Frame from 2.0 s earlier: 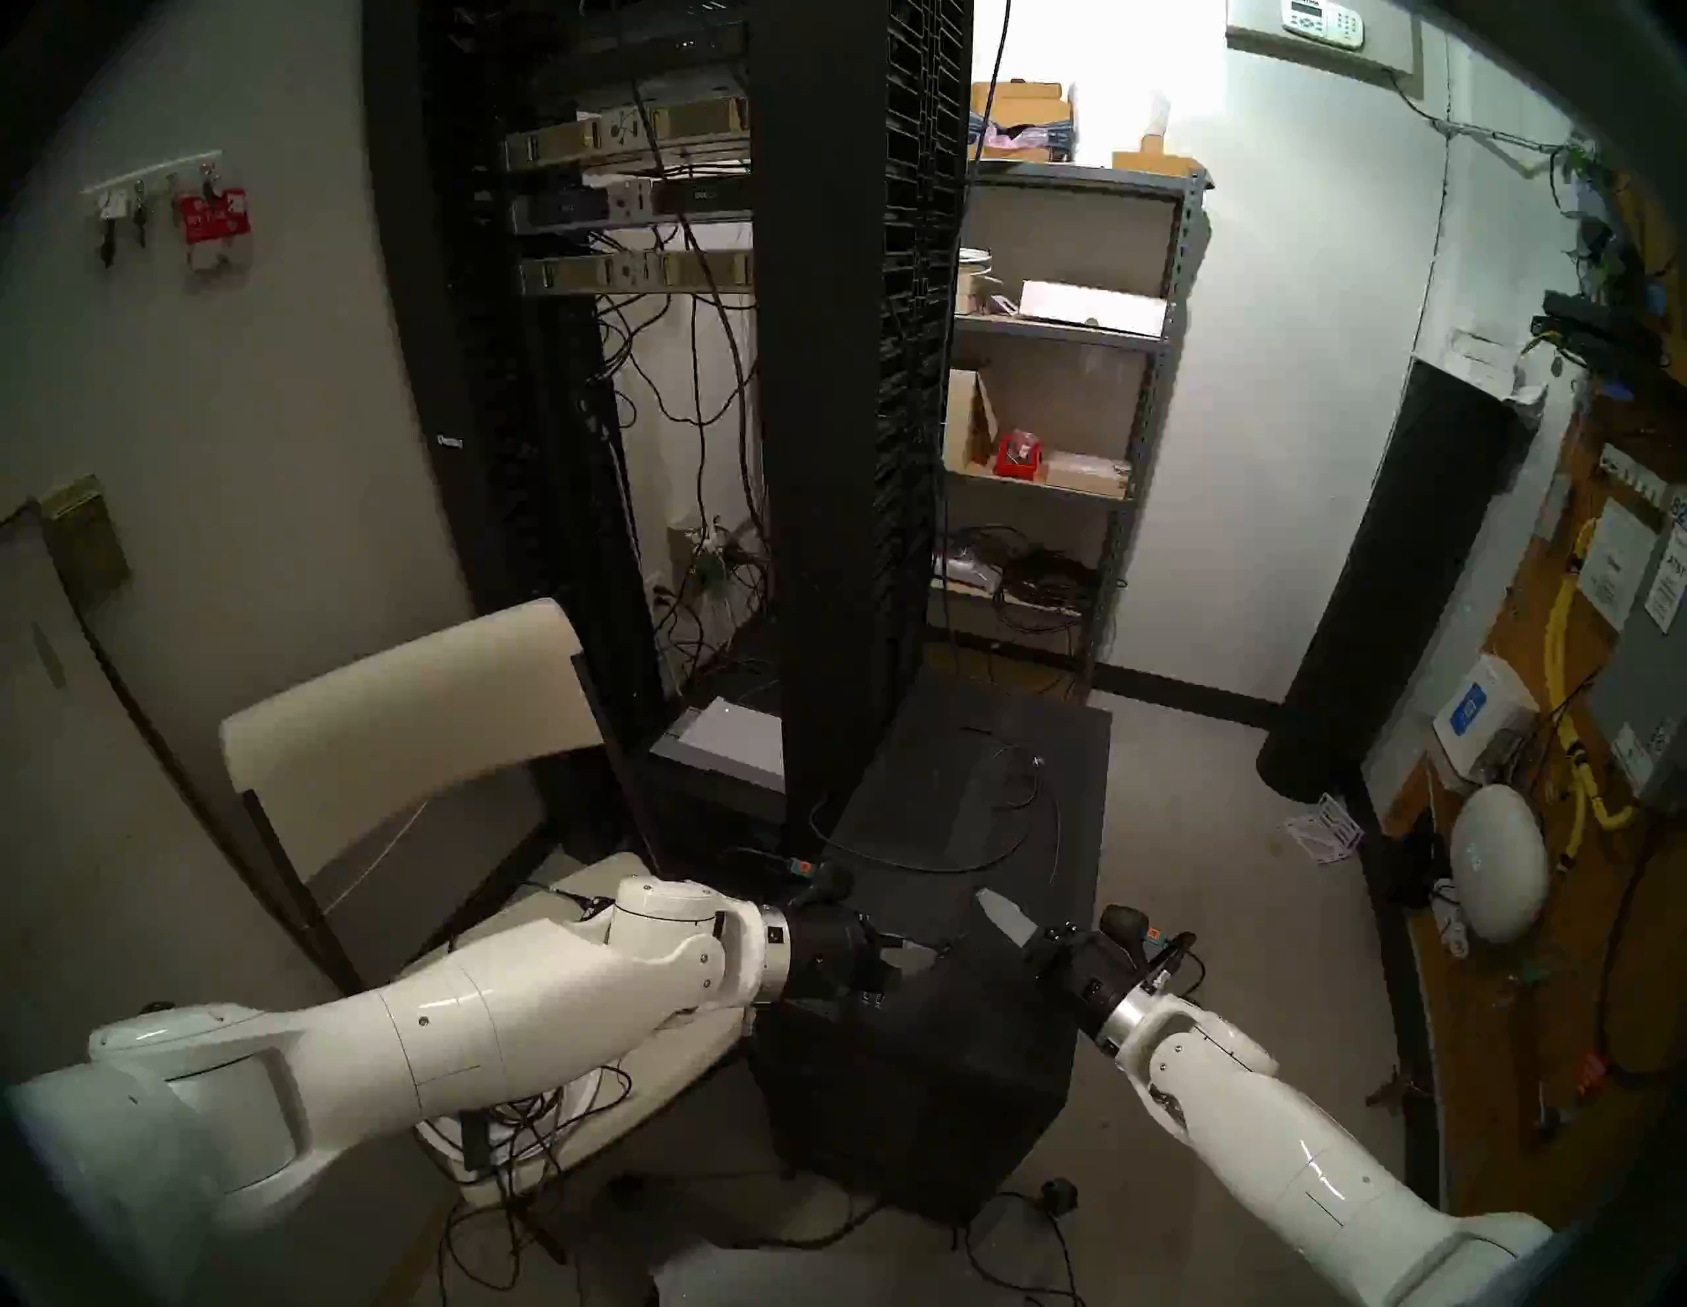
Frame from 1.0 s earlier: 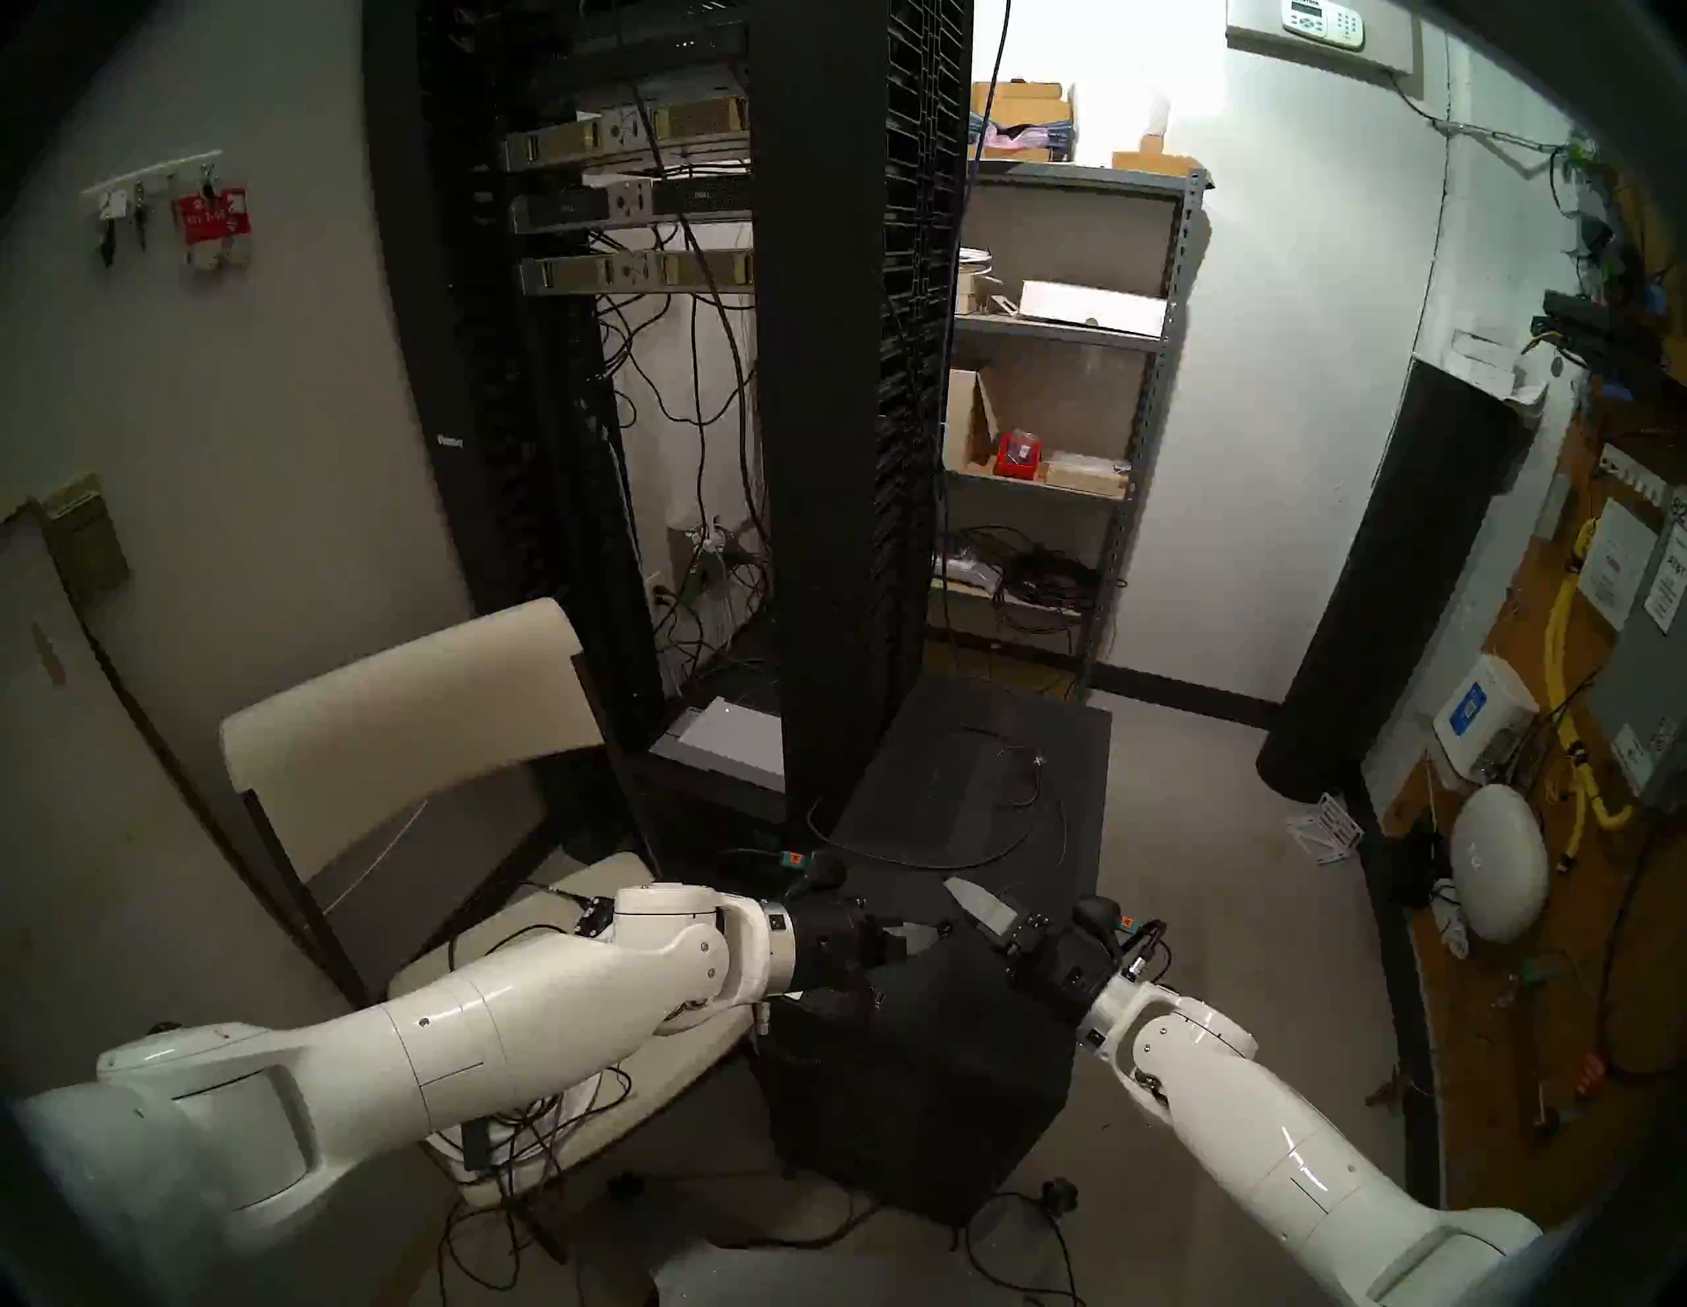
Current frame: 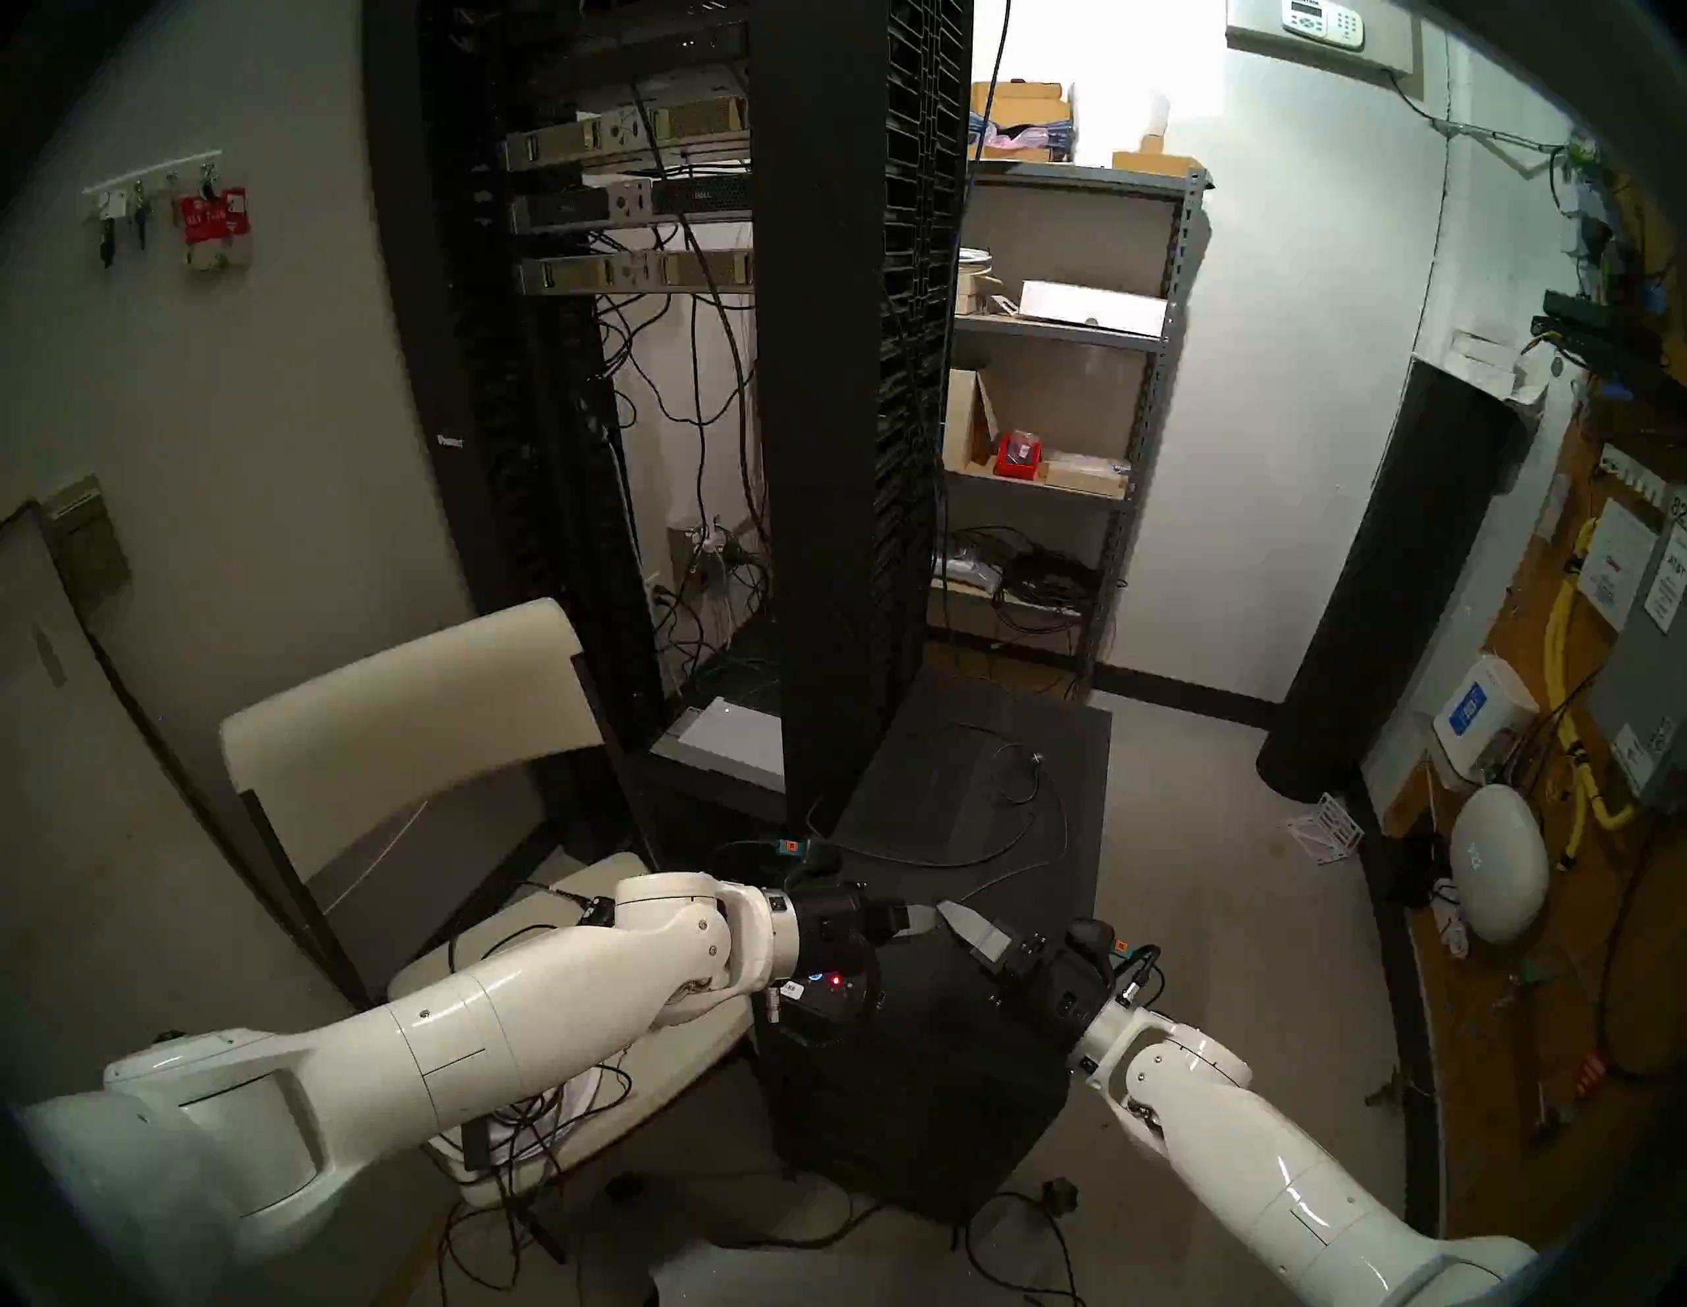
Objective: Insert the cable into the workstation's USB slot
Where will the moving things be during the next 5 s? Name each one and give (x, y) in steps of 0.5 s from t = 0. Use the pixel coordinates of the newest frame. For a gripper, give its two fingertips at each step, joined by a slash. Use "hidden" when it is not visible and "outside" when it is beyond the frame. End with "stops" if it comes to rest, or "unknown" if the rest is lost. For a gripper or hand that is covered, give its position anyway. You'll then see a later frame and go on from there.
robot's left gripper: (938, 912)/(941, 912) (936, 910)/(938, 910) (928, 910)/(931, 910) (932, 915)/(935, 915) (932, 912)/(935, 911) (929, 908)/(931, 907) (929, 909)/(932, 909) (932, 916)/(934, 916) (928, 916)/(930, 916) (925, 912)/(928, 912) (887, 884)/(945, 892)
robot's right gripper: (939, 911)/(932, 897) (942, 904)/(937, 897) (948, 908)/(943, 901) (938, 898)/(938, 898) (947, 896)/(946, 892) (962, 918)/(960, 905) (948, 920)/(944, 908) (944, 897)/(941, 886) (933, 898)/(931, 891) (940, 893)/(940, 892) (949, 876)/(949, 875)

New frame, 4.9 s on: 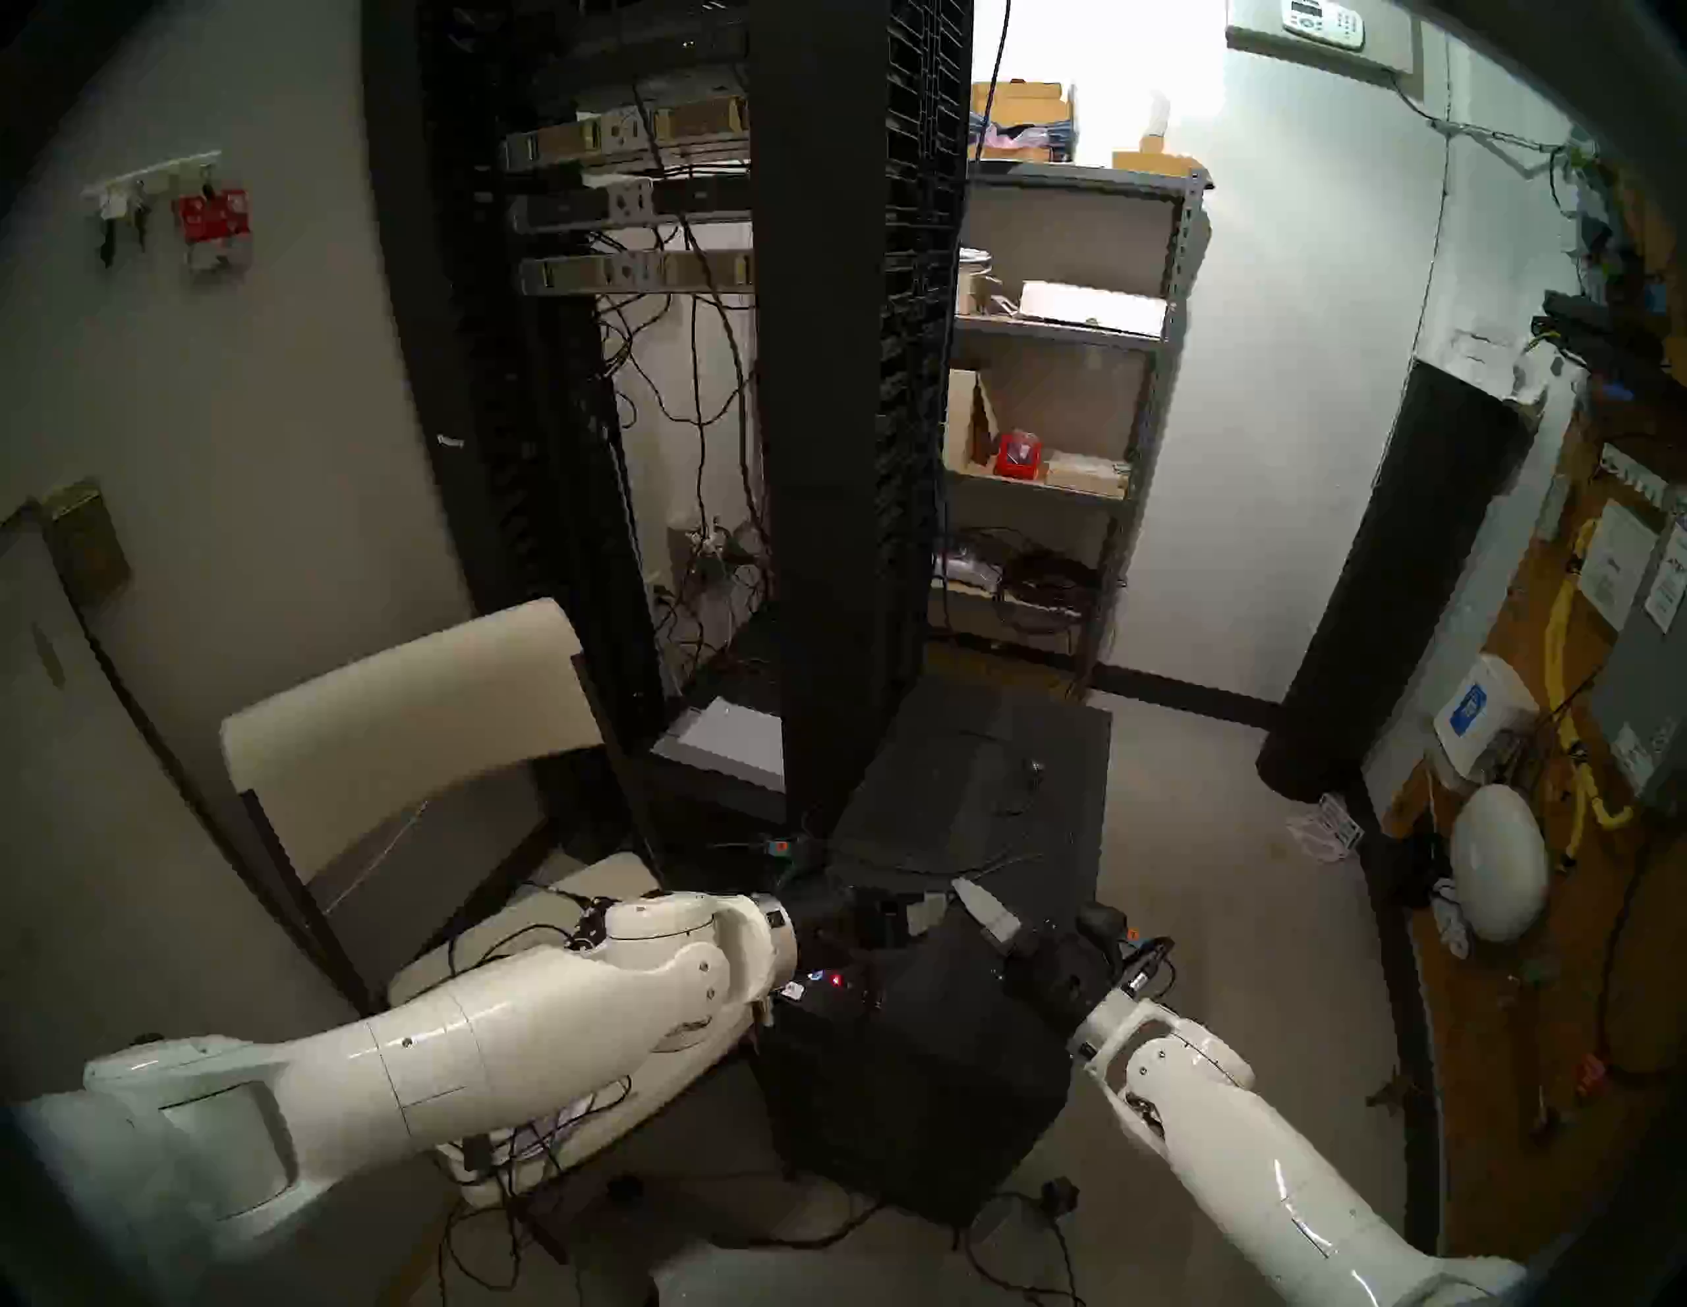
robot's left gripper: (886, 891)/(943, 894) (894, 890)/(954, 930) (901, 880)/(954, 942) (923, 881)/(958, 929) (906, 873)/(945, 922) (918, 879)/(957, 932) (913, 873)/(938, 909) (929, 863)/(954, 898) (925, 870)/(943, 896) (924, 861)/(945, 891) (913, 863)/(931, 889)

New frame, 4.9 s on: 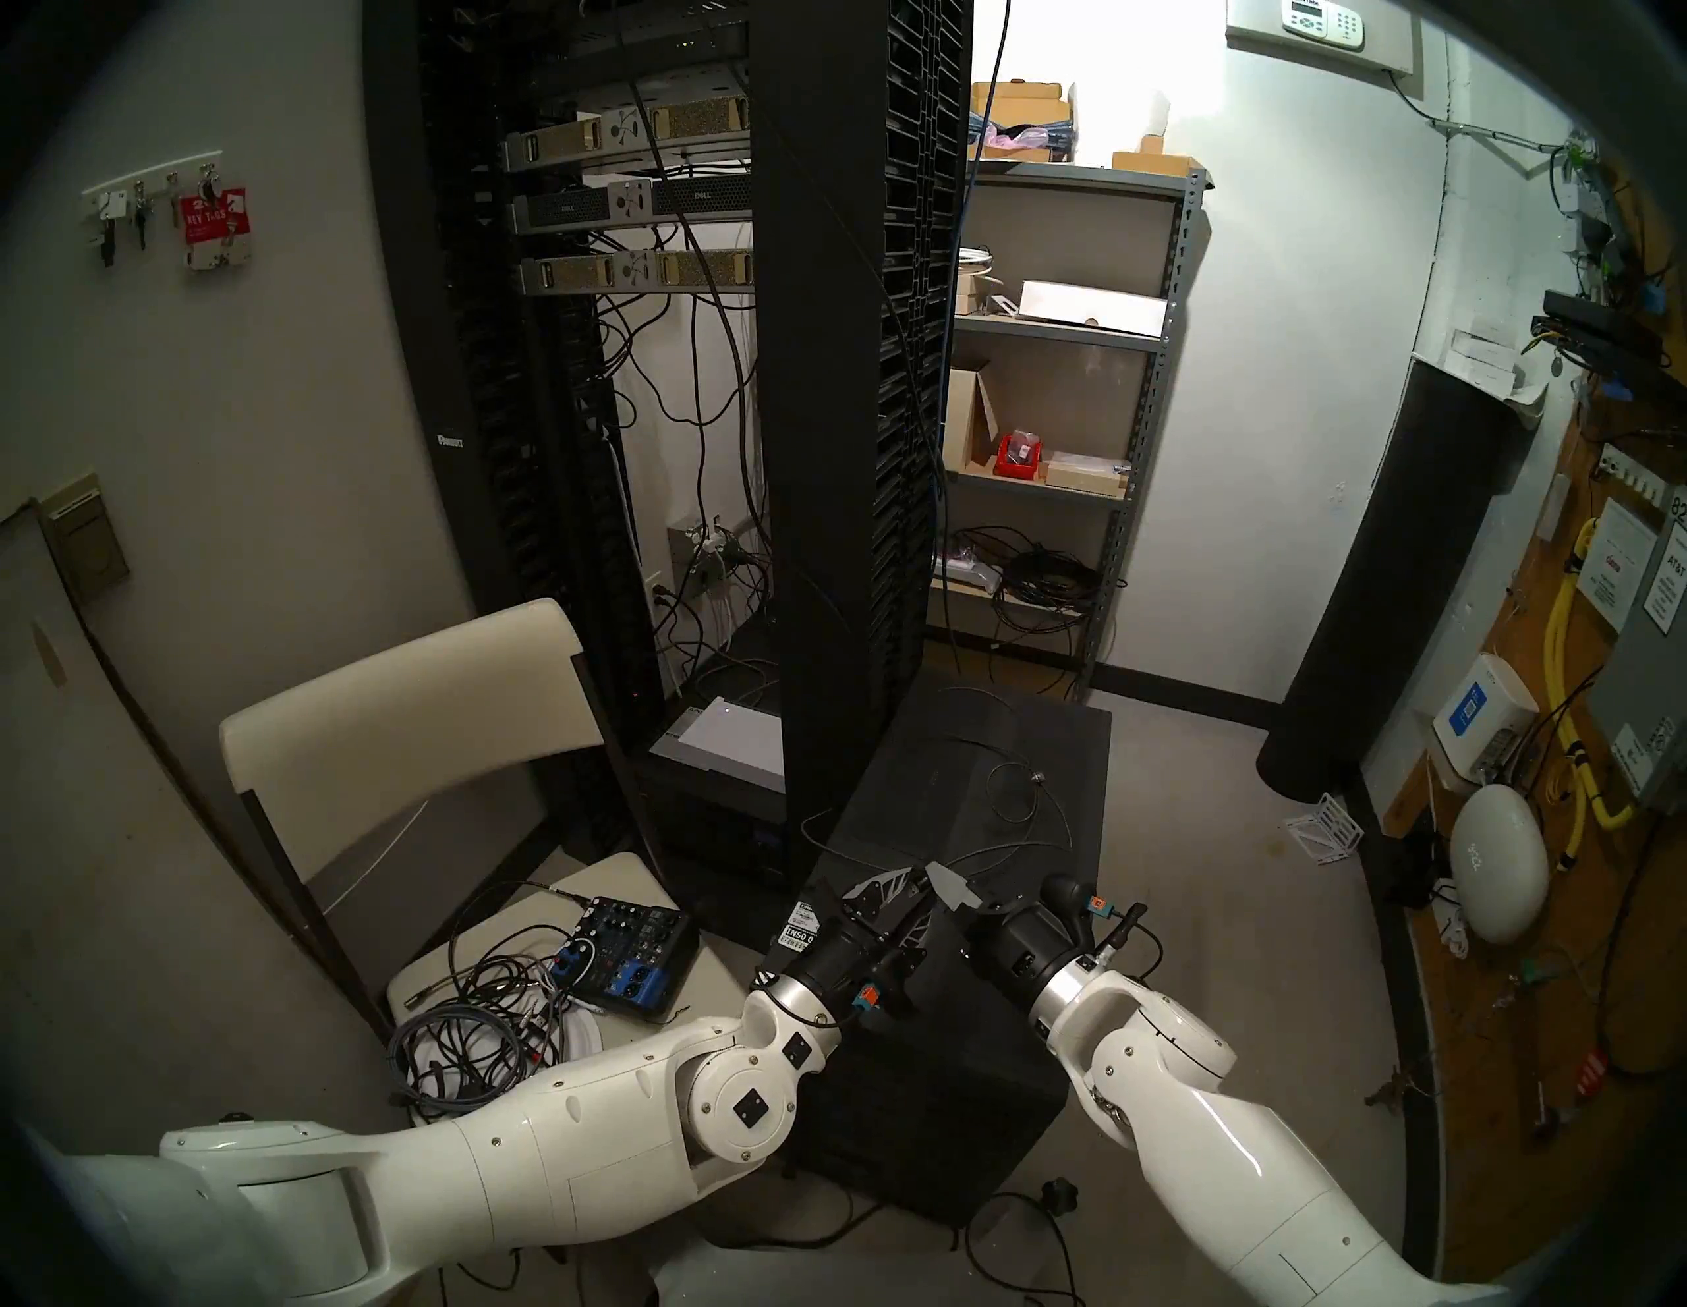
robot's right gripper: (925, 862)/(924, 862) (917, 868)/(916, 867) (923, 860)/(922, 859) (921, 857)/(920, 856) (918, 866)/(916, 866) (914, 860)/(908, 858) (920, 873)/(900, 876) (942, 908)/(904, 925) (971, 920)/(930, 945) (960, 887)/(926, 908) (952, 883)/(919, 906)

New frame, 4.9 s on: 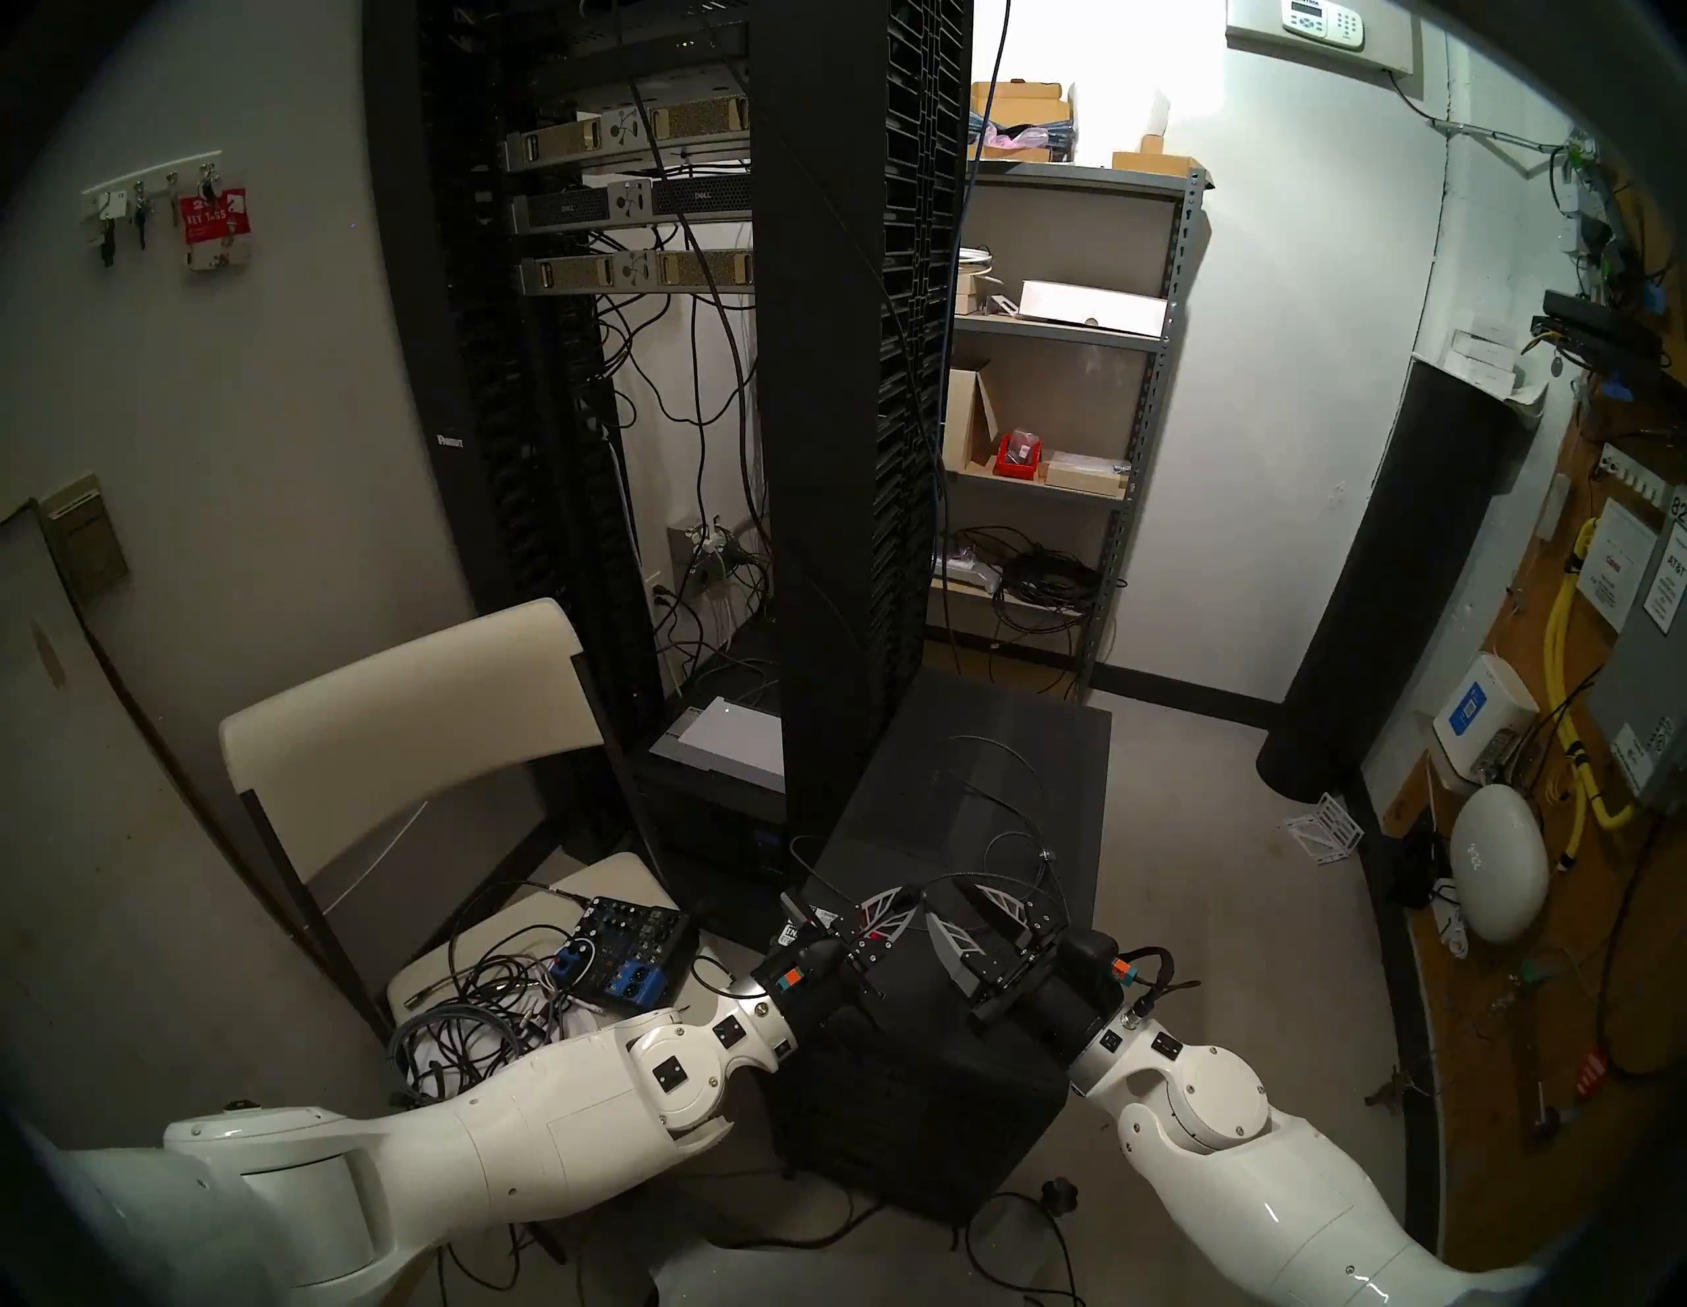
black USB cable: (983, 870) (983, 874) (983, 878) (985, 880) (987, 883) (989, 890) (992, 900) stops
robot's left gripper: (914, 887)/(917, 890) (916, 901)/(919, 905) (917, 905)/(920, 908) (916, 904)/(919, 908) (917, 924)/(920, 928) (843, 892)/(895, 955) (768, 844)/(824, 895) (738, 833)/(800, 874) (733, 844)/(795, 886) stops
robot's right gripper: (958, 881)/(925, 904) (932, 882)/(899, 906) (918, 888)/(900, 902) (917, 889)/(902, 900) (914, 904)/(913, 906) (913, 922)/(911, 924) (899, 944)/(897, 946) (889, 966)/(887, 968) (893, 990)/(891, 992) (884, 978)/(882, 980) (883, 976)/(881, 978)

